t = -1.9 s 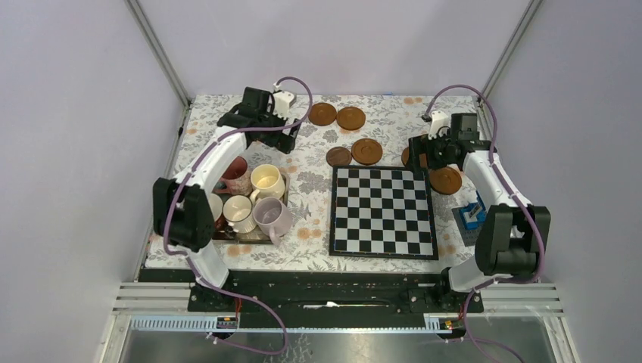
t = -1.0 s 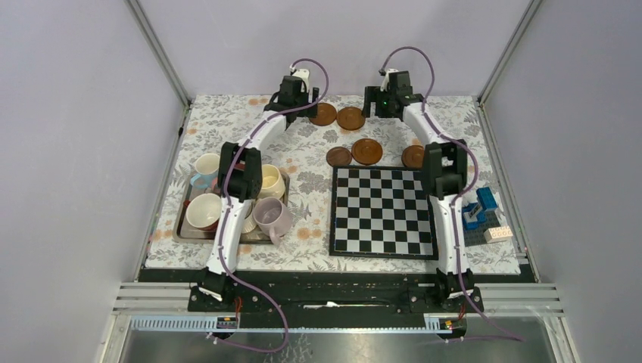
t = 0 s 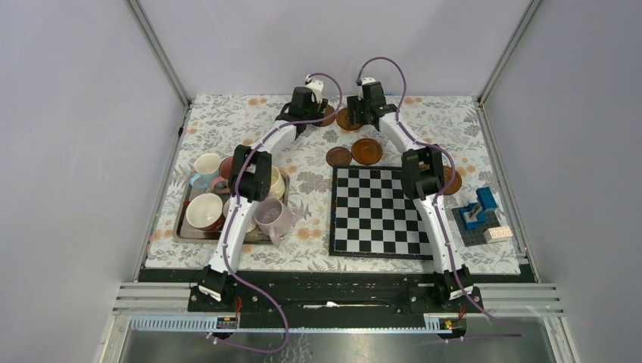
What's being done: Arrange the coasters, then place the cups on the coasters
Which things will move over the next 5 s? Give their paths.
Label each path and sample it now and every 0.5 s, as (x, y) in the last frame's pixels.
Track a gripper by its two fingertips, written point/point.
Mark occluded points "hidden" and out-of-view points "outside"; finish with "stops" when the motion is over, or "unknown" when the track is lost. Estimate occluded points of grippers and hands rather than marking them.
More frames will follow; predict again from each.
brown wooden coaster: (321, 115) (293, 122) (273, 131) (270, 134) stops
brown wooden coaster: (350, 118) (334, 124) (314, 133) (310, 135) stops
brown wooden coaster: (367, 151) (367, 151) (367, 151) (367, 151) (367, 151) (367, 151) (367, 151) (367, 151) (368, 151) (360, 142) (349, 136)
brown wooden coaster: hidden (417, 157) (417, 157) (417, 157) (417, 157) (417, 157) (417, 157) (417, 157) (416, 157) (402, 148) (387, 136)
robot's left gripper: (300, 110)/(317, 115) (276, 119)/(289, 123) (258, 130)/(270, 132) (252, 134)/(265, 135) (258, 104)/(278, 106) (330, 119)/(347, 129) (341, 136)/(357, 146) (345, 139)/(360, 149) (347, 134)/(361, 144) (336, 127)/(349, 136) (323, 123)/(336, 131)
robot's right gripper: (349, 121)/(365, 118) (337, 126)/(348, 123) (319, 134)/(329, 130) (310, 137)/(325, 131) (327, 118)/(346, 112) (391, 135)/(410, 133) (416, 153)/(435, 150) (419, 158)/(436, 155) (419, 157)/(431, 155) (405, 145)/(416, 143) (390, 133)/(400, 131)

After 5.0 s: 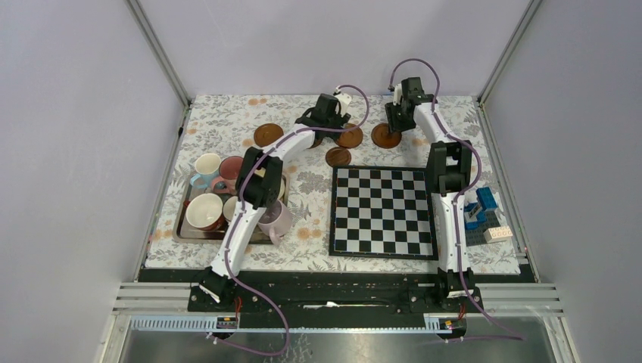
small dark brown coaster: (339, 156) (339, 156) (339, 156) (339, 156) (339, 156) (343, 157) (354, 157) (375, 157) (402, 156) (421, 144) (424, 138)
robot's left gripper: (322, 123)/(336, 131) (318, 123)/(331, 131) (314, 123)/(333, 133) (306, 107)/(328, 116) (281, 112)/(305, 118) (280, 116)/(304, 122) stops
robot's right gripper: (389, 133)/(399, 131) (383, 133)/(393, 131) (381, 134)/(395, 131) (373, 130)/(389, 127) (345, 145)/(359, 140) (343, 158)/(355, 153) (352, 159)/(361, 155) (387, 159)/(395, 156) (414, 154)/(422, 151) (427, 137)/(435, 135) (423, 130)/(431, 128)

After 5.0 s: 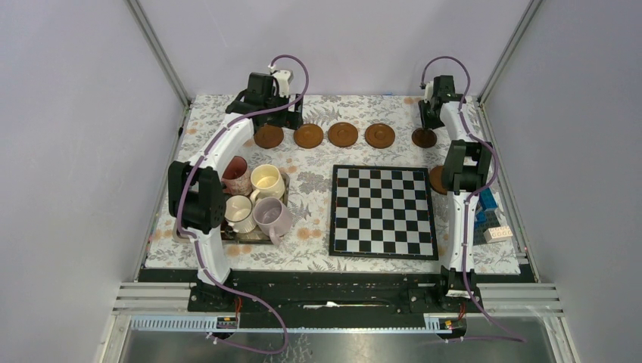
brown wooden coaster: (445, 180) (445, 180) (445, 180) (445, 180) (445, 180) (443, 168) (449, 153) (453, 146) (456, 139) stops
robot's left gripper: (278, 118)/(301, 122) (277, 118)/(301, 123) (277, 121)/(301, 126) (277, 122)/(302, 126) (277, 122)/(302, 127) (275, 122)/(299, 126) (272, 121)/(297, 125) (270, 122)/(295, 126) (268, 123)/(293, 126) (267, 122)/(292, 125) (263, 116)/(289, 119)
robot's right gripper: (423, 130)/(431, 128) (419, 134)/(435, 131) (435, 161)/(453, 155) (437, 184)/(453, 178) (440, 178)/(452, 174) (444, 164)/(455, 160) (452, 150)/(463, 146) (457, 139)/(468, 135) (460, 137)/(472, 132) (459, 135)/(473, 131) (449, 112)/(473, 106)

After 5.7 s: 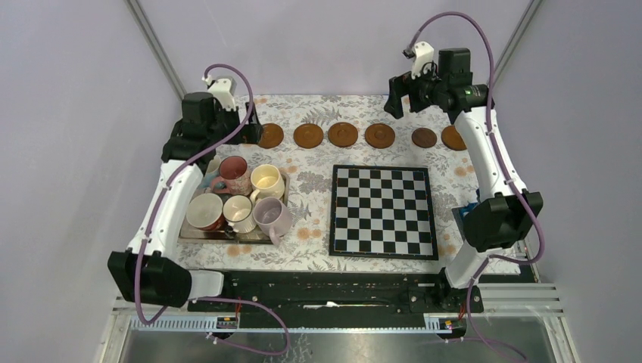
lilac mug: (272, 218) (272, 218) (272, 218) hidden hidden hidden (272, 216) (273, 213) (285, 207) (331, 174) (378, 138)
robot's left gripper: (233, 127)/(263, 128) (227, 147)/(257, 148) (207, 150)/(237, 145) (201, 154)/(230, 146) (199, 153)/(229, 146) (200, 154)/(230, 147) stops
robot's right gripper: (385, 108)/(409, 96) (358, 170)/(378, 159) (301, 233)/(319, 211) (267, 242)/(289, 221) (264, 242)/(285, 224) (274, 230)/(286, 221) (278, 230)/(289, 221) (283, 225)/(287, 222) (297, 218)/(301, 214) (300, 197)/(304, 193) (361, 144)/(366, 142)

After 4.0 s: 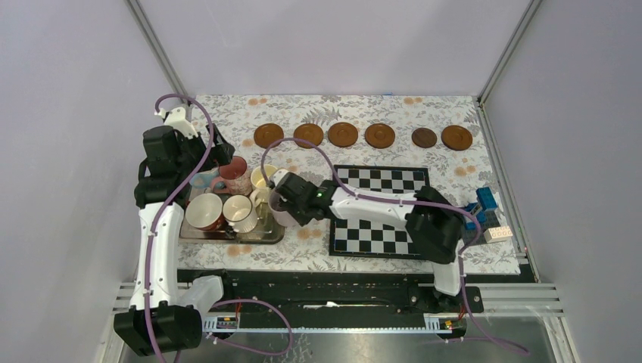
lilac mug: (287, 207) (334, 171) (381, 136) (432, 111) (472, 113) (469, 121) (467, 127) (465, 127) stops
robot's left gripper: (204, 154)/(233, 147) (204, 154)/(233, 147) (205, 154)/(234, 148) (207, 153)/(236, 148) (210, 153)/(238, 148) (214, 155)/(241, 150) stops
robot's right gripper: (298, 217)/(301, 213) (301, 194)/(305, 191) (365, 142)/(370, 141) (443, 122)/(448, 122) (482, 125)/(486, 125) (477, 135)/(481, 133) (474, 140)/(478, 138) (473, 139)/(476, 138) stops

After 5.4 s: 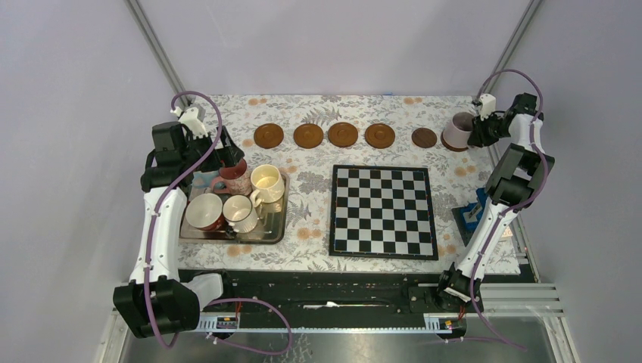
robot's left gripper: (216, 157)/(243, 152) (216, 157)/(243, 152) (216, 157)/(243, 152) (216, 157)/(243, 152) (215, 158)/(243, 154) (216, 167)/(243, 168) (225, 176)/(248, 182) (244, 186)/(266, 196) (251, 193)/(272, 203) (263, 199)/(282, 209) (275, 193)/(295, 201)
robot's right gripper: (468, 142)/(472, 140) (470, 143)/(473, 141) (467, 143)/(474, 139) (462, 144)/(481, 134) (472, 110)/(495, 101) (426, 95)/(448, 83) (375, 140)/(392, 130) (373, 153)/(391, 145) (374, 155)/(392, 148) (374, 156)/(392, 148) (361, 162)/(380, 153)

